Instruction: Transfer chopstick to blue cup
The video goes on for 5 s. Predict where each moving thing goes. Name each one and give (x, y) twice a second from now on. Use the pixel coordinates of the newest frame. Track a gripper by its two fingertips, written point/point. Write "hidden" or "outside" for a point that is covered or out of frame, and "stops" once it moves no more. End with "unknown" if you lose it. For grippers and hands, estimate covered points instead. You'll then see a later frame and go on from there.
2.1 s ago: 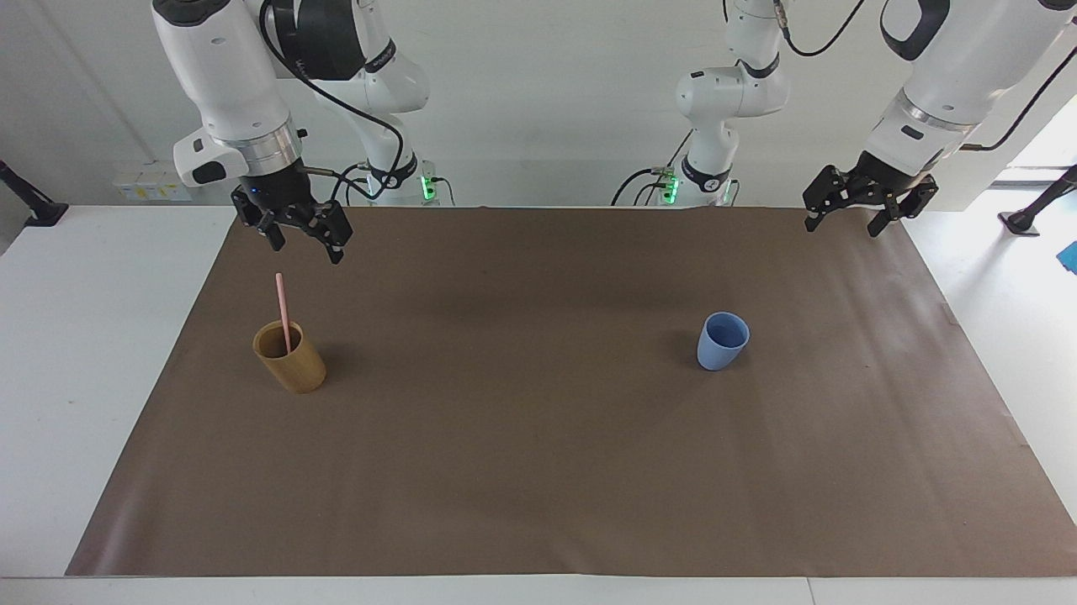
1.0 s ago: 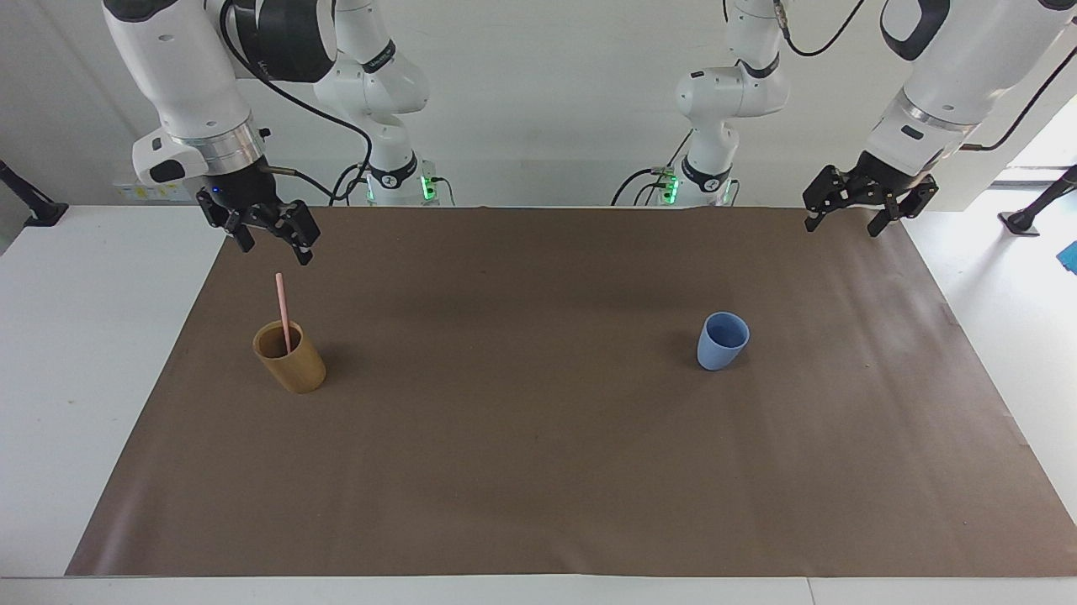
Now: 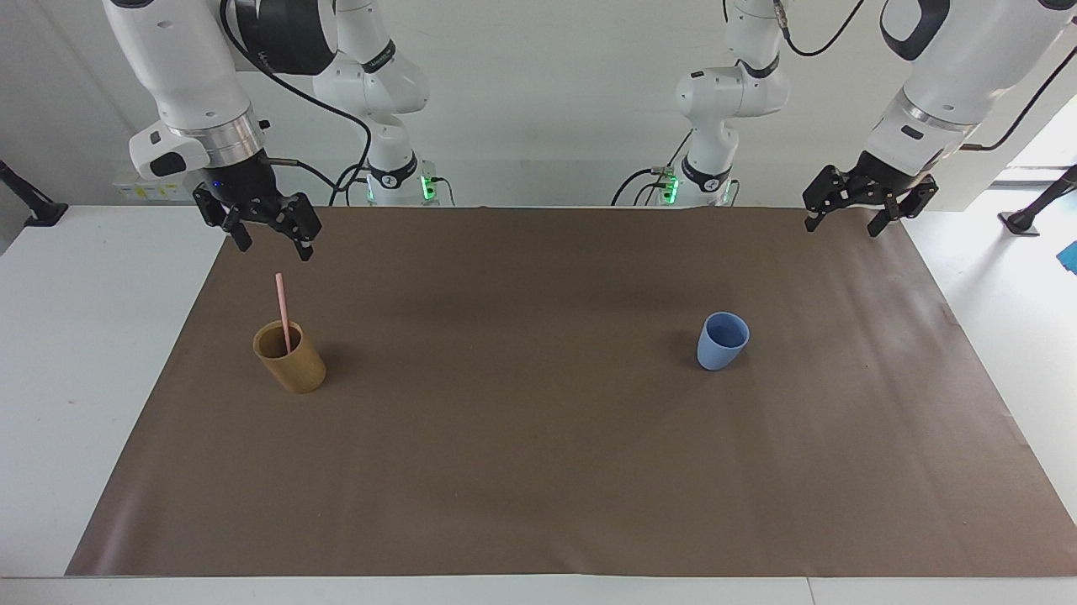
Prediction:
blue cup: (722, 341) (722, 341) (722, 341) (722, 341) (722, 341) (722, 341) (722, 341) (722, 341) (722, 342) (710, 342) (634, 335)
robot's left gripper: (814, 227)/(872, 231) (814, 227)/(872, 231) (814, 227)/(872, 231) (814, 227)/(872, 231) (814, 227)/(872, 231) (814, 227)/(872, 231) (787, 272)/(840, 272) (725, 329)/(771, 326) (732, 342)/(752, 341) (739, 346)/(741, 346) (646, 332)/(648, 332)
robot's right gripper: (248, 247)/(305, 256) (248, 247)/(305, 256) (247, 247)/(305, 256) (247, 247)/(305, 256) (247, 247)/(305, 256) (246, 247)/(303, 256) (246, 247)/(303, 256) (236, 250)/(293, 260) (223, 267)/(277, 272) (264, 279)/(297, 279) (277, 280)/(282, 280)

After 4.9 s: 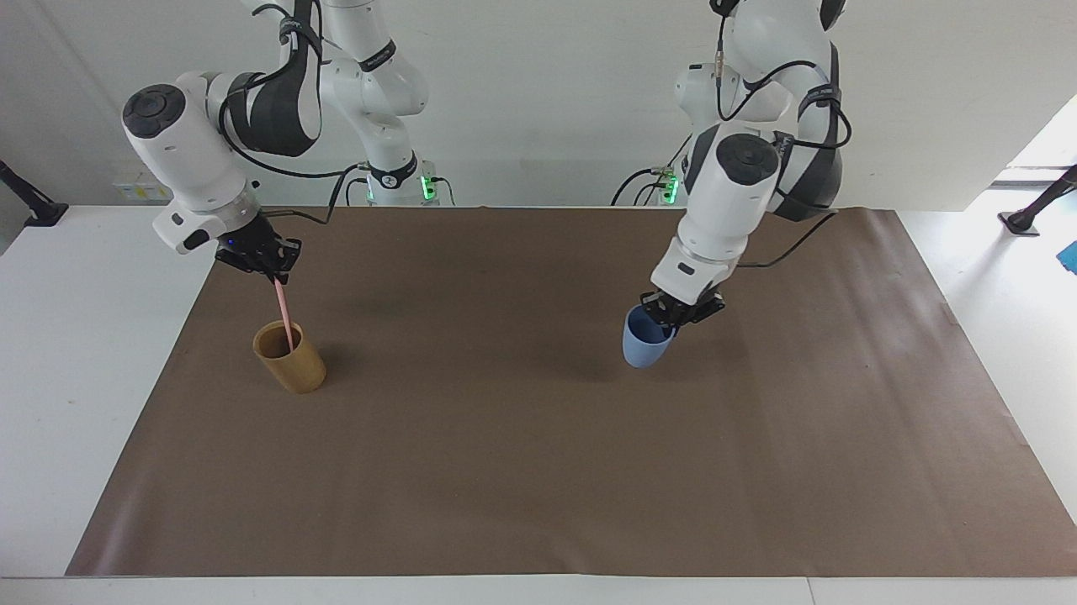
pink chopstick: (288, 329) (282, 325) (273, 290) (333, 275) (407, 257) (464, 259) (513, 281) (515, 308) stops
blue cup: (648, 336) (569, 331) (523, 335) stops
robot's left gripper: (667, 334)/(669, 334) (579, 333)/(581, 332) (540, 334)/(542, 334) (526, 339)/(553, 338) (571, 337)/(620, 329) (704, 325)/(755, 317) (822, 286)/(878, 288) (837, 220)/(897, 225) (843, 212)/(903, 215) (828, 203)/(886, 207) (828, 201)/(886, 204)
robot's right gripper: (277, 280)/(283, 280) (269, 272)/(274, 272) (257, 228)/(262, 228) (313, 214)/(317, 215) (392, 202)/(396, 203) (470, 183)/(474, 184) (513, 227)/(517, 228) (510, 258)/(524, 262) (466, 263)/(511, 273) (374, 266)/(427, 274) (273, 230)/(333, 235)

